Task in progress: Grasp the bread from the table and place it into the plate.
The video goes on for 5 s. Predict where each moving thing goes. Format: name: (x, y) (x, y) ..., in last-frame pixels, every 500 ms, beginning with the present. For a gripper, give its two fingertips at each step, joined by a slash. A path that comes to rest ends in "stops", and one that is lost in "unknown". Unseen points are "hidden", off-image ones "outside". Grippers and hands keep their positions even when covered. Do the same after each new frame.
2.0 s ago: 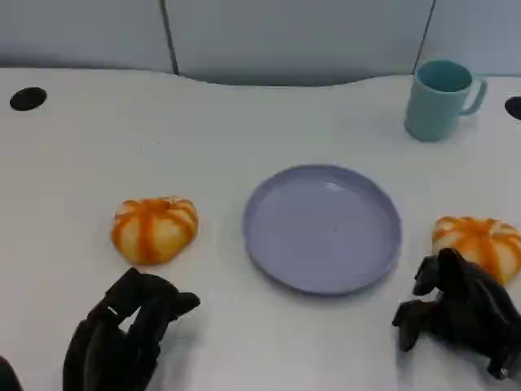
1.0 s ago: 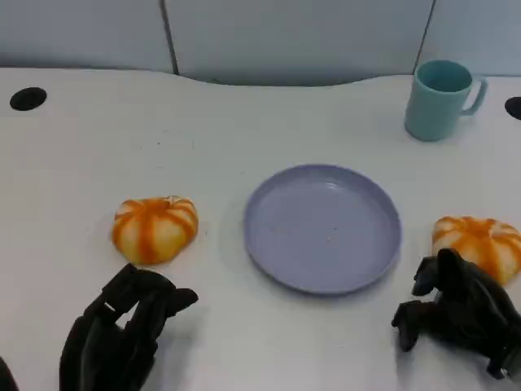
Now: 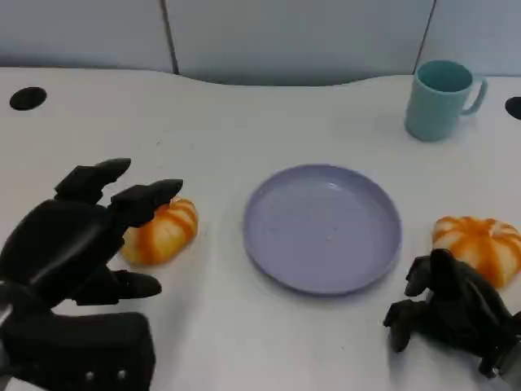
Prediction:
orange striped bread: (155, 231) (155, 231) (155, 231) (155, 231) (155, 231) (155, 231) (155, 231) (157, 224) (188, 166) (252, 153) (298, 165)
left gripper: (160, 288)/(181, 184) (148, 284)/(186, 184) (147, 274)/(180, 185) (151, 272)/(180, 189) (155, 270)/(181, 192) (157, 267)/(180, 196) (155, 260)/(178, 199) (157, 254)/(174, 207) (187, 202)/(203, 155) (244, 189)/(269, 142) (285, 199)/(317, 155)
right gripper: (396, 350)/(409, 294) (395, 349)/(408, 293) (394, 351)/(406, 295) (396, 353)/(408, 297) (398, 356)/(409, 299) (399, 358)/(411, 302) (400, 363)/(412, 306) (401, 361)/(413, 305) (401, 358)/(413, 302) (400, 355)/(412, 299) (398, 354)/(410, 298)

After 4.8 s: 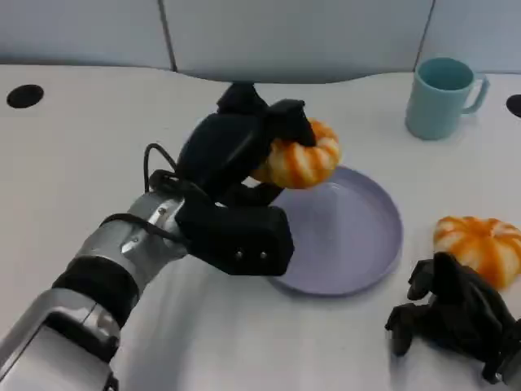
orange striped bread: (295, 153) (304, 183) (313, 213) (325, 244) (324, 249) stops
left gripper: (281, 189)/(313, 143) (290, 214)/(323, 173) (299, 239)/(333, 202) (300, 259)/(345, 216) (293, 258)/(343, 189) (285, 241)/(318, 162) (285, 223)/(308, 139) (277, 213)/(289, 134) (227, 231)/(214, 198) (189, 248)/(156, 251) (197, 272)/(162, 273)

